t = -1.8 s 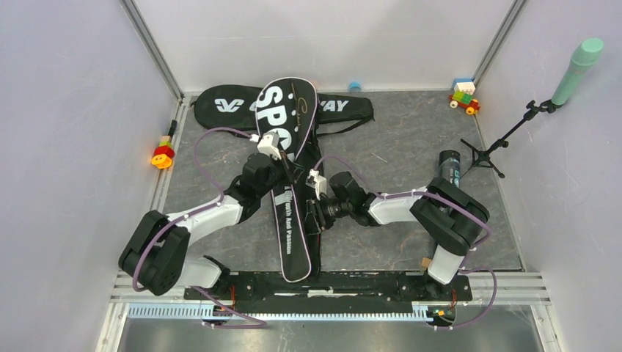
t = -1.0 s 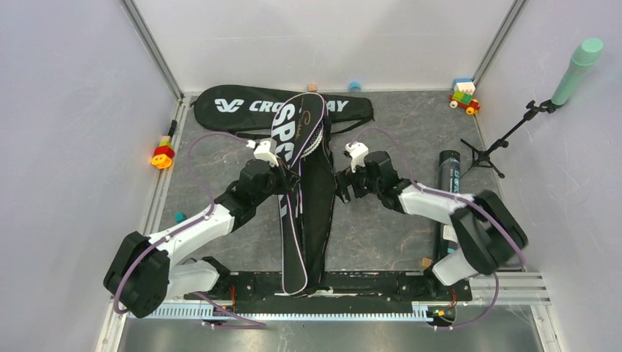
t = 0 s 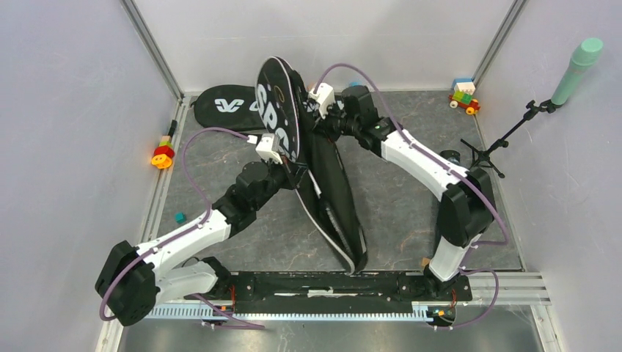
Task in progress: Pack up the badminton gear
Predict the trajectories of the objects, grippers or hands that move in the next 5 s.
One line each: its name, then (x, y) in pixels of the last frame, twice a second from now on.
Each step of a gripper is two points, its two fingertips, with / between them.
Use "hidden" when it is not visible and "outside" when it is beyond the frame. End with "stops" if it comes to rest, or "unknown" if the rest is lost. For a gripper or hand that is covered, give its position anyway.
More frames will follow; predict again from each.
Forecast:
black SPORT racket bag: (309, 161) (335, 159) (348, 166) (357, 171) (355, 172) (351, 168) (341, 163) (334, 162) stops
black shuttlecock tube: (449, 205) (449, 205) (456, 204) (472, 202) stops
robot's left gripper: (307, 166)/(307, 166) (338, 174)/(352, 179) (301, 111)/(331, 135) (280, 135)/(284, 168) (275, 160)/(273, 187) (271, 173)/(271, 173) (276, 162)/(276, 162) (277, 168)/(277, 168) (278, 167)/(278, 167) (278, 170)/(278, 170) (280, 172)/(280, 172)
robot's right gripper: (315, 129)/(315, 129) (325, 125)/(325, 125) (327, 134)/(327, 134) (340, 145)/(340, 145) (339, 148)/(339, 148) (339, 147)/(338, 139) (343, 161)/(362, 144) (316, 171)/(333, 161) (321, 160)/(341, 148) (314, 169)/(325, 164) (303, 157)/(311, 154)

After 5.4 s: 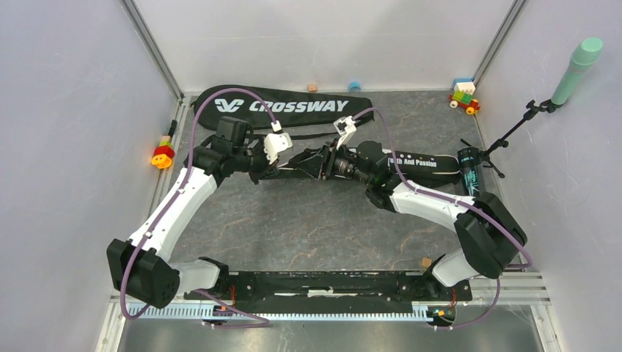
black SPORT racket bag: (331, 162) (330, 162) (330, 162) (328, 160) (325, 159) (321, 159) (321, 162) (321, 163) (324, 164) (323, 163) (319, 160)
black shuttlecock tube: (475, 202) (475, 202) (475, 202) (472, 203) (467, 203) (463, 203) stops
robot's left gripper: (280, 172)/(280, 172) (281, 171)/(281, 171) (279, 169)/(279, 169) (283, 168)/(283, 168) (268, 163)/(268, 163) (264, 168)/(264, 168) (265, 172)/(265, 172) (262, 159)/(269, 184) (276, 164)/(280, 190) (277, 172)/(278, 173) (272, 171)/(272, 172)
robot's right gripper: (297, 164)/(304, 161) (292, 170)/(299, 164) (297, 164)/(297, 164) (313, 167)/(313, 167) (363, 161)/(363, 161) (365, 167)/(368, 164) (311, 178)/(319, 165) (309, 172)/(309, 172) (305, 174)/(305, 174) (325, 166)/(325, 166) (389, 159)/(389, 159)

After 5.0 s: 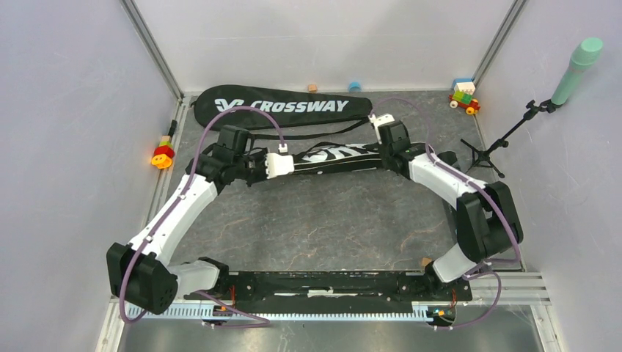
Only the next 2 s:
black SPORT racket bag: (319, 159) (308, 152) (301, 154) (305, 184) (306, 191)
robot's left gripper: (271, 170)/(271, 171) (252, 170)/(252, 171) (247, 163)/(247, 164) (249, 167)/(247, 196) (252, 123)/(267, 153)
robot's right gripper: (395, 159)/(395, 159) (423, 149)/(423, 149) (404, 133)/(404, 133) (408, 127)/(426, 119) (402, 132)/(428, 126)

